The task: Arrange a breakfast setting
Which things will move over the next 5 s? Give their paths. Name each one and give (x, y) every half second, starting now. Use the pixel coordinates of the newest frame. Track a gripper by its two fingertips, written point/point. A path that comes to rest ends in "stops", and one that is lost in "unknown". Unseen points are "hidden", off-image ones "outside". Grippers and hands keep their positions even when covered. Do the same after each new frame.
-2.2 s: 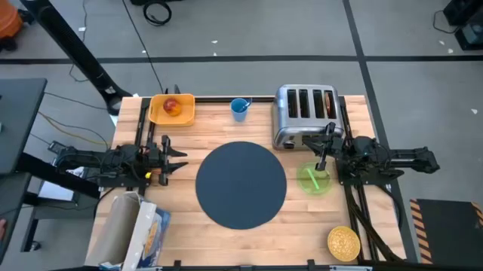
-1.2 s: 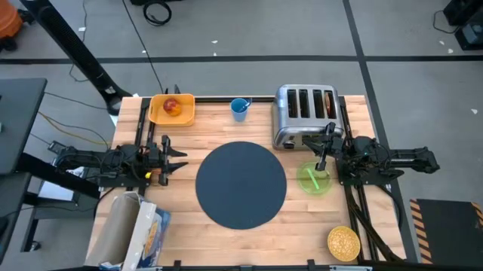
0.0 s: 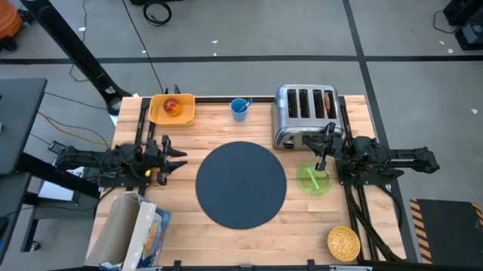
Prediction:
robot's left gripper: (188, 155)/(188, 162) (186, 149)/(186, 155) (188, 145)/(188, 152) (197, 137)/(197, 144) (203, 131)/(203, 138) (205, 131)/(205, 138) (206, 137)/(206, 144) (207, 146)/(207, 153) stops
robot's right gripper: (302, 141)/(302, 138) (302, 141)/(302, 138) (302, 141)/(302, 138) (304, 138)/(305, 135) (314, 133)/(314, 130) (299, 142)/(299, 139) (274, 167)/(274, 164) (280, 217)/(280, 217) (308, 249)/(312, 247) (327, 253)/(336, 250) (324, 248)/(332, 246)

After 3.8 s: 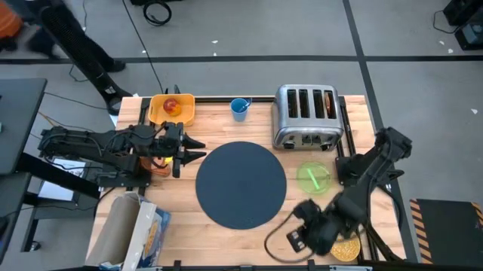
yellow bowl of cereal: (343, 244) (343, 244) (343, 244) (343, 244) hidden (328, 230) (312, 218) (292, 202) (268, 191) (251, 184) (243, 176)
robot's right gripper: (300, 241)/(302, 240) (325, 254)/(334, 251) (324, 250)/(333, 247) (325, 247)/(331, 245) (328, 246)/(329, 245) (320, 245)/(321, 245) (307, 235)/(308, 234) (292, 218)/(292, 217) (275, 205)/(275, 204) (262, 195)/(261, 194) (254, 183)/(253, 183)

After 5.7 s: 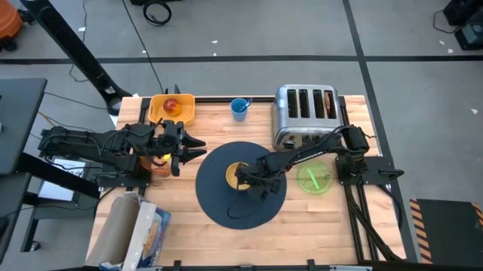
robot's left gripper: (207, 144)/(207, 151) (207, 144)/(207, 151) (207, 144)/(207, 151) (207, 144)/(207, 151) (207, 144)/(207, 151) (207, 144)/(207, 151) (204, 164)/(203, 172) stops
robot's right gripper: (253, 184)/(252, 183) (256, 184)/(254, 183) (256, 185)/(253, 184) (255, 184)/(250, 181) (257, 182)/(253, 178) (279, 183)/(278, 178) (298, 199)/(302, 195) (303, 193)/(308, 188) (301, 190)/(306, 186) (306, 190)/(311, 186) (308, 188)/(308, 188)

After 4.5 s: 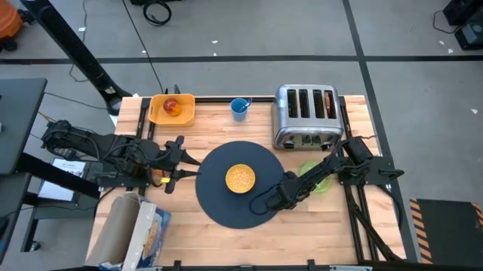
translucent green plate: (315, 177) (313, 177) (312, 177) (303, 184) (287, 213) (258, 229) (229, 222) (218, 209) (216, 206) (217, 207) (219, 209)
robot's left gripper: (202, 165)/(201, 173) (202, 165)/(201, 173) (202, 165)/(201, 173) (202, 165)/(201, 173) (198, 181)/(195, 189) stops
robot's right gripper: (307, 190)/(311, 186) (308, 188)/(308, 188) (304, 189)/(304, 189) (298, 197)/(298, 197) (296, 229)/(296, 229) (275, 241)/(274, 241) (244, 226)/(244, 226) (233, 214)/(233, 214) (232, 211)/(232, 211) (233, 216)/(232, 216) (235, 220)/(234, 219)

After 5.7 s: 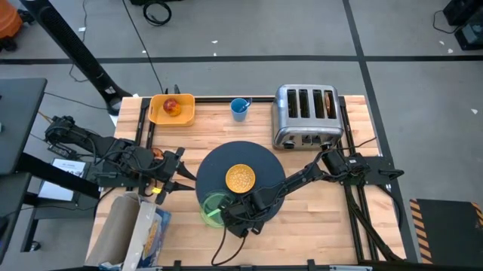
robot's left gripper: (198, 181)/(195, 189) (198, 181)/(195, 189) (198, 179)/(196, 188) (204, 161)/(203, 168) (205, 129)/(207, 135) (209, 122)/(211, 128) stops
robot's right gripper: (235, 223)/(232, 220) (233, 210)/(230, 207) (243, 175)/(243, 170) (248, 140)/(252, 137) (284, 114)/(291, 111) (321, 101)/(329, 100) (323, 103)/(331, 103) (326, 100)/(330, 100) (328, 101)/(329, 101) (329, 100)/(330, 100) (333, 97)/(334, 97)

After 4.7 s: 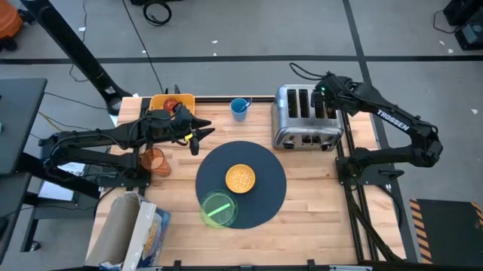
slice of toast: (329, 104) (330, 98) (310, 92) (275, 111) (237, 146) (228, 176) (218, 206) (216, 209) (216, 207) (217, 206) (217, 211)
robot's left gripper: (212, 123)/(215, 129) (213, 121)/(215, 127) (215, 122)/(217, 129) (211, 125)/(211, 132) (201, 148)/(198, 156) (189, 182)/(184, 191) (181, 195)/(175, 204) (182, 197)/(176, 205) (190, 199)/(185, 208) stops
robot's right gripper: (330, 99)/(331, 99) (334, 91)/(335, 91) (321, 83)/(322, 83) (278, 102)/(278, 102) (237, 150)/(237, 149) (219, 199)/(219, 198) (217, 212)/(217, 212) (217, 211)/(216, 210) (218, 210)/(218, 210) (219, 211)/(218, 211) (219, 215)/(219, 214)

